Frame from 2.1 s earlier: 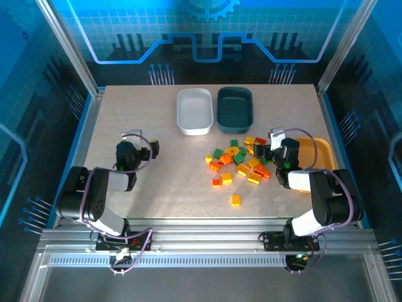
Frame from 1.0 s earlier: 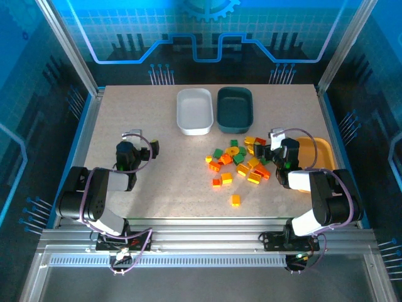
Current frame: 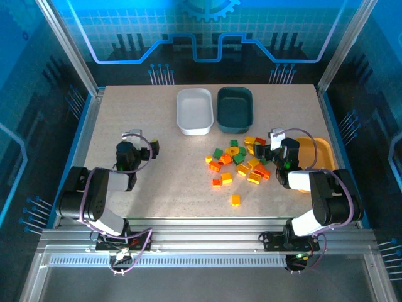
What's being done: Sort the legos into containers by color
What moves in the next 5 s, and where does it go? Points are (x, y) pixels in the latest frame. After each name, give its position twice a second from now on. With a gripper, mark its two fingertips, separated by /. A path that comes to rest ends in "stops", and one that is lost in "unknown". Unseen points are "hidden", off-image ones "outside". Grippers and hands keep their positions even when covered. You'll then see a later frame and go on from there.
orange-yellow container: (312, 165) (312, 165) (312, 165) (309, 168) (304, 155) (259, 154) (188, 176) (183, 179) (179, 181) (169, 169) (151, 135)
robot's left gripper: (133, 140)/(154, 141) (131, 117)/(153, 116) (145, 148)/(154, 140) (161, 158)/(171, 150) (158, 152)/(170, 144) (139, 153)/(152, 143) (121, 167)/(137, 150) (125, 176)/(141, 159) (147, 200)/(162, 188) (147, 179)/(148, 179) (129, 138)/(130, 138)
robot's right gripper: (258, 143)/(278, 139) (264, 105)/(289, 105) (289, 133)/(301, 140) (292, 151)/(296, 153) (296, 146)/(296, 146) (233, 126)/(233, 126) (163, 167)/(163, 167) (154, 161)/(165, 160) (211, 144)/(223, 144) (236, 150)/(248, 152) (243, 151)/(253, 152)

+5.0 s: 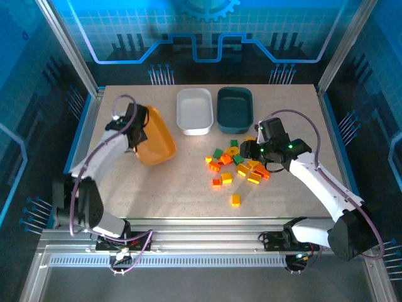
orange-yellow container: (151, 135) (155, 119) (161, 115) (164, 116) stops
green square brick: hidden (275, 157) (275, 157) (275, 157) (275, 156) (274, 154) (273, 152) (248, 129) (235, 122) stops
robot's left gripper: (129, 139)/(130, 139) (139, 112)/(140, 112) (144, 110)/(147, 110) (149, 111)/(154, 111) (139, 115)/(157, 110) (166, 152)/(182, 142) (161, 153)/(178, 144) (173, 166)/(189, 157) (203, 155)/(221, 159) (218, 156)/(232, 167) (220, 155)/(229, 164)
robot's right gripper: (243, 151)/(253, 152) (251, 147)/(261, 150) (252, 149)/(263, 152) (253, 149)/(265, 153) (271, 148)/(285, 156) (270, 152)/(282, 161) (271, 153)/(276, 156) (240, 112)/(246, 113) (243, 115)/(257, 118) (261, 147)/(276, 152) (264, 148)/(278, 153)

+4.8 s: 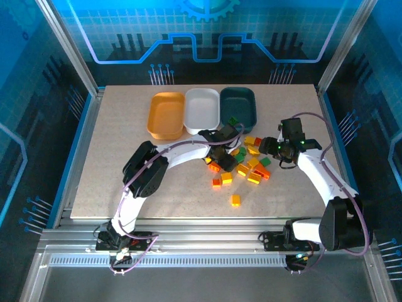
yellow brick: (226, 178) (226, 178) (226, 178) (226, 178) (226, 178) (226, 178) (226, 178) hidden hidden hidden (228, 167)
small orange brick: (216, 183) (216, 183) (216, 183) (216, 183) (216, 183) (216, 183) (216, 183) (216, 183) (218, 182) (224, 180) (231, 181)
robot's left gripper: (219, 156)/(230, 166) (221, 156)/(227, 162) (221, 151)/(226, 156) (198, 107)/(204, 108) (194, 112)/(208, 112) (194, 119)/(210, 118) (214, 175)/(231, 181) (217, 174)/(233, 181) (219, 179)/(232, 183) (226, 176)/(234, 178) (219, 155)/(228, 158)
robot's right gripper: (263, 148)/(277, 153) (264, 148)/(278, 153) (264, 148)/(278, 153) (263, 148)/(277, 153) (262, 150)/(275, 155) (257, 152)/(270, 156) (261, 151)/(275, 156) (269, 149)/(283, 156) stops

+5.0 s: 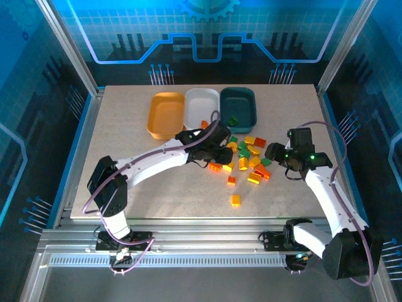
yellow brick: (228, 167) (228, 167) (228, 167) (228, 167) hidden hidden hidden hidden hidden hidden (166, 129)
robot's left gripper: (219, 155)/(228, 158) (226, 161)/(240, 165) (222, 162)/(236, 168) (222, 161)/(241, 168) (220, 162)/(238, 169) (222, 163)/(237, 169) (225, 165)/(233, 169) (220, 147)/(229, 150) (171, 125)/(180, 124) (166, 119)/(174, 116) (155, 120)/(174, 111)
robot's right gripper: (270, 152)/(283, 158) (265, 155)/(280, 161) (264, 155)/(278, 161) (264, 156)/(278, 161) (263, 156)/(277, 161) (263, 156)/(277, 161) (263, 156)/(277, 161) (262, 155)/(275, 160) (258, 150)/(272, 156) (254, 149)/(267, 154) (253, 149)/(267, 152)

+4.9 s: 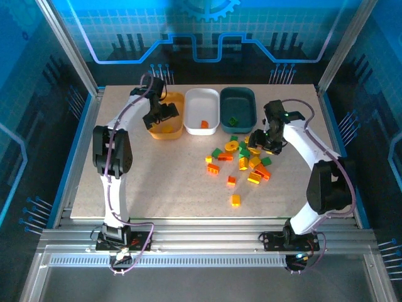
green brick: (266, 162) (266, 162) (266, 161) (268, 160) (266, 155) (249, 133) (242, 120) (246, 121) stops
robot's left gripper: (155, 126)/(173, 117) (159, 122)/(177, 110) (164, 132)/(182, 121) (166, 127)/(184, 116) (169, 123)/(186, 112) (174, 125)/(192, 114) (184, 136)/(204, 129) (200, 155)/(219, 158) (202, 165)/(219, 170) (204, 168)/(217, 173) (207, 169)/(216, 172)
robot's right gripper: (252, 147)/(266, 151) (258, 151)/(270, 158) (262, 159)/(272, 170) (265, 160)/(271, 168) (269, 156)/(272, 160) (244, 112)/(249, 115) (235, 106)/(246, 111) (247, 135)/(257, 139) (254, 141)/(266, 147) stops

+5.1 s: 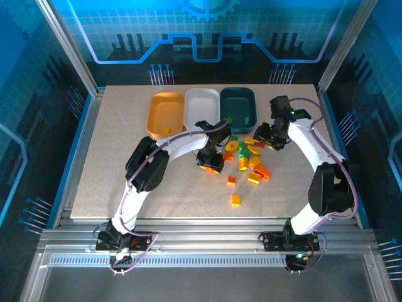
orange rectangular brick: (212, 169) (199, 118) (203, 120) (202, 125) hidden (202, 125) hidden (202, 125) stops
tiny yellow brick: hidden (209, 159) (209, 159) (209, 159) (209, 159) (209, 159) hidden hidden (170, 126) hidden (169, 125)
robot's left gripper: (207, 168)/(216, 172) (203, 120)/(212, 119) (195, 122)/(210, 117) (206, 126)/(226, 124) (201, 155)/(213, 154) (203, 160)/(208, 160) (194, 151)/(199, 151) (166, 112)/(171, 111) (160, 111)/(177, 105) (165, 148)/(181, 138) (218, 180)/(235, 182)
robot's right gripper: (257, 140)/(268, 146) (257, 139)/(268, 145) (257, 137)/(268, 143) (259, 143)/(270, 149) (258, 150)/(269, 155) (260, 156)/(271, 161) (255, 156)/(266, 161) (256, 155)/(268, 159) (259, 155)/(272, 159) (262, 160)/(275, 164) (270, 159)/(282, 163)

